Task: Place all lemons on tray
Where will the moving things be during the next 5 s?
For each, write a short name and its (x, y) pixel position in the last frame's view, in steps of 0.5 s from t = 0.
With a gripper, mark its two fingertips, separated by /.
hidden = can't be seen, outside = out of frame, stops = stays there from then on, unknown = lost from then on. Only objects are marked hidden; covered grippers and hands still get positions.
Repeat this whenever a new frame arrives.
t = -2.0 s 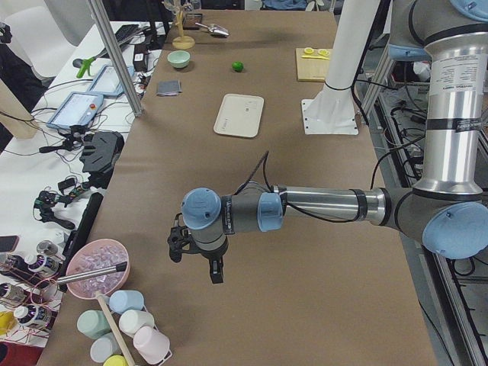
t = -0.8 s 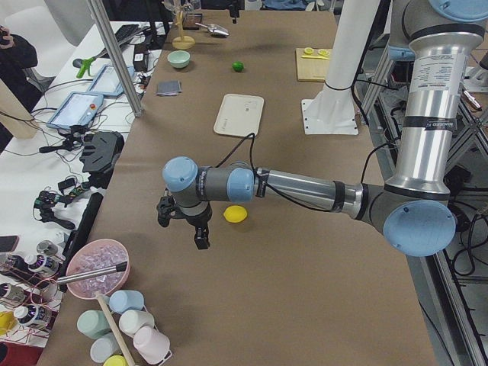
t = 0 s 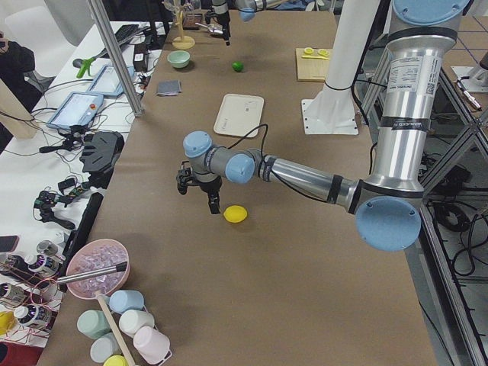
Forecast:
yellow lemon: (235, 214) (235, 214) (235, 214) (235, 214) (235, 214) (232, 208) (224, 191) (216, 174) (208, 157) (209, 141) (216, 126)
green lime: (238, 66) (238, 66) (238, 66) (238, 66) (238, 66) (237, 67) (235, 67) (233, 68) (234, 73) (235, 81) (236, 91)
left gripper: (215, 213)/(216, 207) (224, 218)/(225, 211) (232, 223)/(233, 215) (234, 226)/(234, 214) (234, 225)/(235, 215) (230, 217)/(231, 209) (220, 199)/(222, 192) (210, 182)/(212, 175) (202, 164)/(204, 158) (204, 148)/(206, 142) (214, 132)/(215, 127)
right gripper: (228, 45)/(228, 42) (231, 55)/(231, 52) (234, 65)/(234, 62) (236, 69)/(237, 65) (237, 71)/(238, 66) (237, 71)/(237, 67) (234, 71)/(234, 67) (232, 72)/(232, 68) (233, 76)/(233, 72) (235, 84)/(235, 79) (236, 92)/(236, 87)

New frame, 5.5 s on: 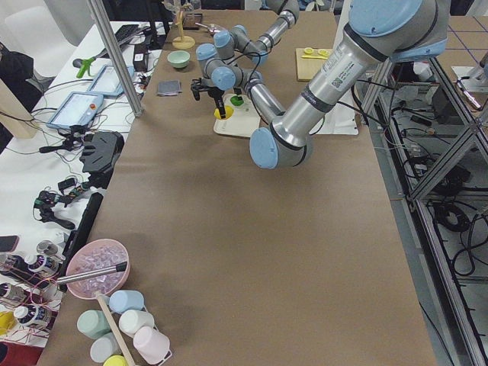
yellow lemon: (223, 112) (232, 116) (240, 119) (246, 122) stops
left gripper: (223, 118)/(223, 113) (231, 122)/(232, 116) (239, 125)/(240, 118) (242, 127)/(243, 120) (231, 126)/(232, 119) (217, 143)/(218, 137) (197, 192)/(198, 185) (190, 228)/(191, 220) (200, 248)/(201, 240) (213, 268)/(214, 260) (226, 288)/(227, 280)
right gripper: (237, 99)/(237, 95) (232, 91)/(232, 86) (227, 82)/(227, 78) (223, 73)/(223, 69) (223, 60)/(223, 56) (225, 47)/(226, 43) (232, 33)/(233, 30) (236, 23)/(236, 20) (236, 20)/(236, 17) outside outside

